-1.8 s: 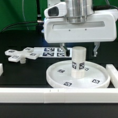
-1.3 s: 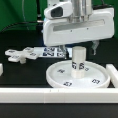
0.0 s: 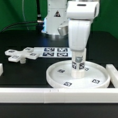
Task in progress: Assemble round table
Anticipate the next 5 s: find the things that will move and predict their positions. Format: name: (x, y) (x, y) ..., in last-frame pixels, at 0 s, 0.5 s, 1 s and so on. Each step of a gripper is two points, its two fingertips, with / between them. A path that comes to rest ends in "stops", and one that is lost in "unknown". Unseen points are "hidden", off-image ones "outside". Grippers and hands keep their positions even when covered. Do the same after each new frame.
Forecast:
gripper: (79, 61)/(81, 54) (83, 63)/(77, 55) (83, 63)/(74, 56) (81, 62)/(76, 57) (78, 62)/(78, 57) (76, 61)/(81, 57) (73, 61)/(84, 58) (72, 60)/(85, 59) (72, 59)/(86, 60) (74, 58)/(85, 60) (76, 58)/(84, 61)

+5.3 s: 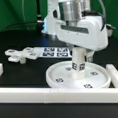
gripper: (74, 57)/(88, 61) (72, 58)/(92, 59) (71, 50)/(93, 48) (68, 49)/(90, 47) (53, 45)/(74, 43) (48, 46)/(67, 44) (43, 47)/(62, 45) (19, 49)/(38, 47) (14, 51)/(32, 49) (12, 52)/(30, 50) (11, 54)/(28, 51)

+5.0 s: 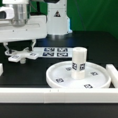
white cross-shaped table base: (22, 55) (22, 55) (22, 55) (33, 49) (45, 42) (53, 38) (61, 38) (75, 36) (79, 38) (80, 41) (80, 40)
gripper: (11, 54)/(28, 51) (12, 56)/(29, 53) (12, 57)/(29, 54) (16, 57)/(28, 55) (29, 52)/(41, 50) (45, 40)/(58, 38) (53, 37)/(66, 35) (65, 39)/(78, 36) (75, 41)/(87, 37) (74, 44)/(86, 40) (74, 43)/(86, 40)

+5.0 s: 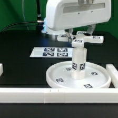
white cross-shaped table base: (80, 40) (80, 42) (79, 45) (79, 45) (80, 45) (81, 45) (80, 45) (79, 45) (80, 45) stops
gripper: (74, 43)/(86, 40) (74, 45)/(86, 42) (74, 47)/(86, 45) (74, 48)/(85, 45) (73, 48)/(86, 45) (73, 47)/(88, 46) (73, 46)/(88, 47) (74, 46)/(86, 47) (77, 46)/(81, 48) (77, 41)/(85, 44) (76, 35)/(91, 34)

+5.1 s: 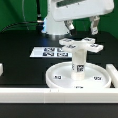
white round tabletop: (78, 78) (78, 78) (78, 78) (78, 78) (78, 78) (78, 78) (78, 78) (78, 78) (78, 77) (76, 77) (76, 77)
white cylindrical table leg: (79, 64) (79, 64) (79, 64) (79, 64) (79, 64) (79, 64) (79, 64) (79, 64) (78, 64) (77, 63) (76, 63)
white cross-shaped table base: (80, 46) (80, 46) (80, 46) (80, 46) (80, 46) (80, 46) (80, 46) (80, 46) (79, 45) (78, 45) (77, 45)
gripper: (75, 35)/(92, 34) (75, 36)/(98, 33) (74, 38)/(97, 34) (75, 38)/(94, 35) (77, 39)/(87, 35) (78, 39)/(81, 35) (81, 41)/(77, 38) (82, 45)/(77, 41) (81, 48)/(77, 43) (78, 48)/(76, 44) (76, 48)/(77, 44)

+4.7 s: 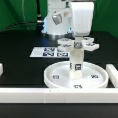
white round tabletop: (76, 77) (76, 77) (76, 77) (77, 77) (78, 77) (79, 78) (78, 78) stops
white cylindrical table leg: (76, 63) (76, 63) (76, 63) (77, 64) (78, 64) (79, 64) (78, 64) stops
white cross-shaped table base: (77, 45) (77, 45) (76, 45) (77, 45) (79, 45) (79, 45) (79, 45) (80, 45) (79, 46) (78, 46) (78, 46)
gripper: (78, 48)/(76, 44) (74, 47)/(79, 44) (70, 47)/(82, 45) (69, 47)/(83, 45) (71, 46)/(86, 46) (73, 46)/(86, 46) (76, 45)/(83, 47) (78, 45)/(82, 47) (83, 32)/(90, 34) (80, 34)/(94, 34) (77, 35)/(99, 34)

